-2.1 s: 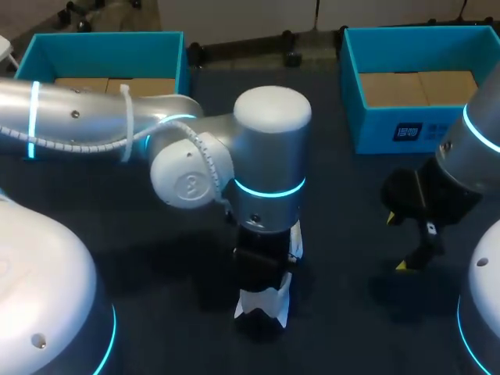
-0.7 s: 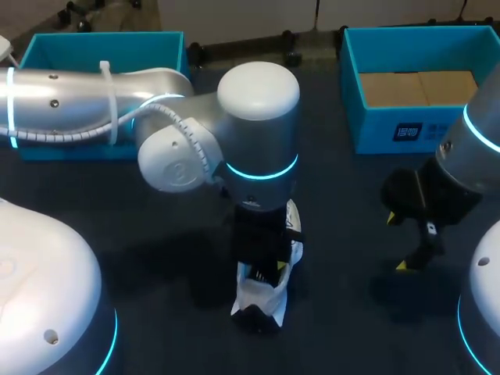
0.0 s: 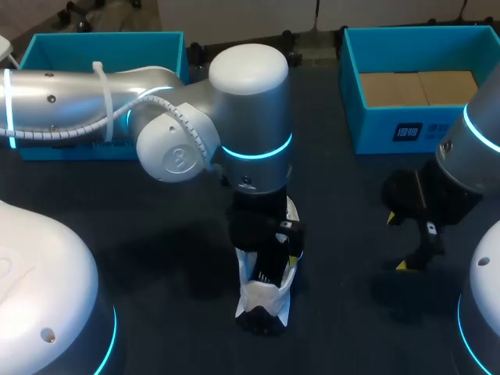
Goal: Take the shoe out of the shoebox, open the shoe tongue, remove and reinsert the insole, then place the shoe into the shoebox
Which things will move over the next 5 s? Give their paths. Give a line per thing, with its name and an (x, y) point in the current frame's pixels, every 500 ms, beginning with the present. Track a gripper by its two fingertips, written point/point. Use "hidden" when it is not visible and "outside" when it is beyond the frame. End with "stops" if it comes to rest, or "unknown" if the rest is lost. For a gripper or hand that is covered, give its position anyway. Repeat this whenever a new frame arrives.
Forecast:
robot's left gripper: (289, 260)/(247, 250) (286, 264)/(242, 255) (283, 261)/(240, 254) (288, 257)/(245, 250) (280, 265)/(240, 257) (277, 270)/(250, 264) (274, 279)/(251, 274) (280, 273)/(249, 266) (279, 265)/(246, 258) (275, 245)/(247, 239) (273, 236)/(259, 233)

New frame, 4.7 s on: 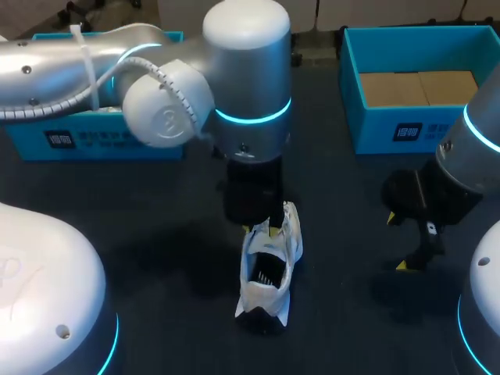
robot's left gripper: (271, 234)/(251, 230) (275, 246)/(262, 244) (274, 251)/(261, 249) (276, 251)/(257, 248) (276, 244)/(228, 249) (279, 252)/(233, 268) (264, 245)/(233, 278) (262, 260)/(250, 301) (266, 277)/(253, 317) (267, 284)/(259, 326) (263, 295)/(258, 326)

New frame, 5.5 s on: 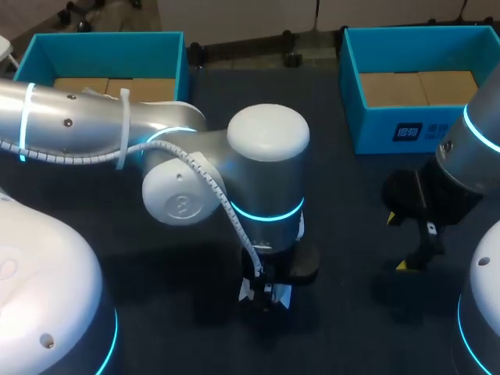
white sneaker with beige toe: (270, 246) (256, 207) (230, 166) (203, 120) (183, 82) (146, 61) (81, 34) (54, 26) (49, 17) (64, 17) (69, 19)
robot's left gripper: (262, 302)/(262, 309) (256, 263)/(256, 269) (222, 222)/(222, 228) (192, 174)/(191, 179) (173, 134)/(171, 139) (132, 101)/(131, 106) (60, 76)/(59, 80) (39, 61)/(38, 64) (32, 47)/(31, 50) (33, 38)/(30, 41) (14, 34)/(8, 36)

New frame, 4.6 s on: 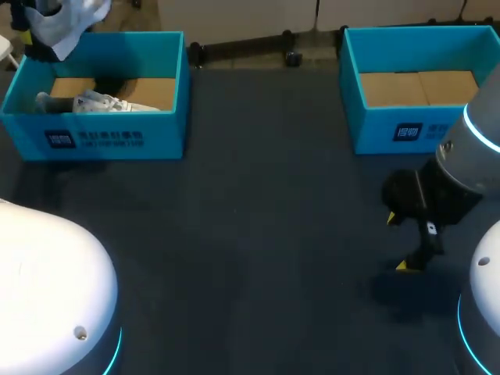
white sneaker with beige toe: (68, 17) (69, 19) (70, 22) (70, 41) (75, 54) (81, 65) (77, 51) (76, 42) (84, 49) (92, 57) (100, 64)
robot's left gripper: (31, 39)/(27, 42) (11, 34)/(4, 35) (7, 34)/(0, 35) outside (6, 43)/outside (13, 54)/(7, 52) (8, 40)/(2, 38) (9, 34)/(2, 32) (26, 40)/(20, 39) (33, 42)/(27, 41) (40, 57)/(34, 56)

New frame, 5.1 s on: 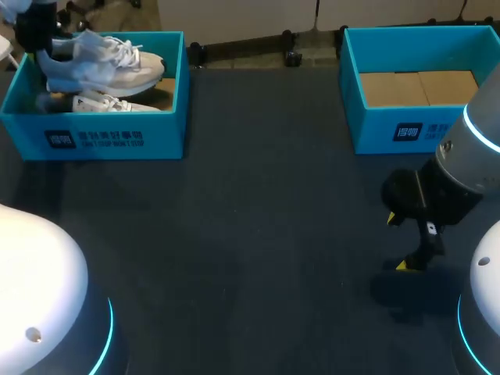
white sneaker with beige toe: (102, 67) (108, 71) (114, 75) (115, 78) stops
robot's left gripper: (41, 61)/(35, 60) (50, 69)/(44, 68) (57, 70)/(51, 69) (60, 74)/(55, 73) (67, 74)/(51, 71) (70, 62)/(45, 58) (68, 50)/(32, 46) (58, 66)/(20, 63) (46, 79)/(9, 78) (55, 88)/(16, 88) (52, 102)/(16, 101)

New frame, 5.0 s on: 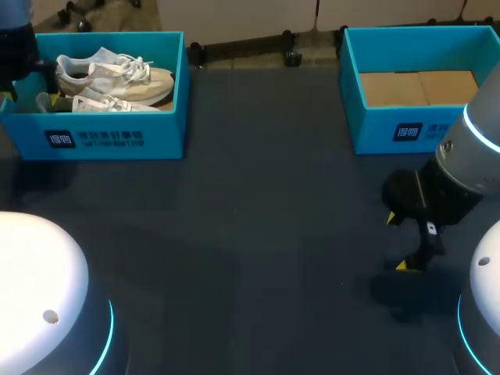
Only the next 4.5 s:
white sneaker with black logo: (98, 112) (98, 112) (98, 112) (98, 112) (99, 112) (99, 111) (98, 107) (91, 91) (84, 73) (75, 56)
robot's left gripper: (52, 102)/(16, 101) (58, 109)/(24, 108) (59, 113)/(27, 112) (57, 118)/(34, 118) (55, 122)/(33, 121) (47, 124)/(39, 124) (44, 119)/(37, 119) (33, 95)/(26, 95) (26, 77)/(20, 78) (5, 55)/outside

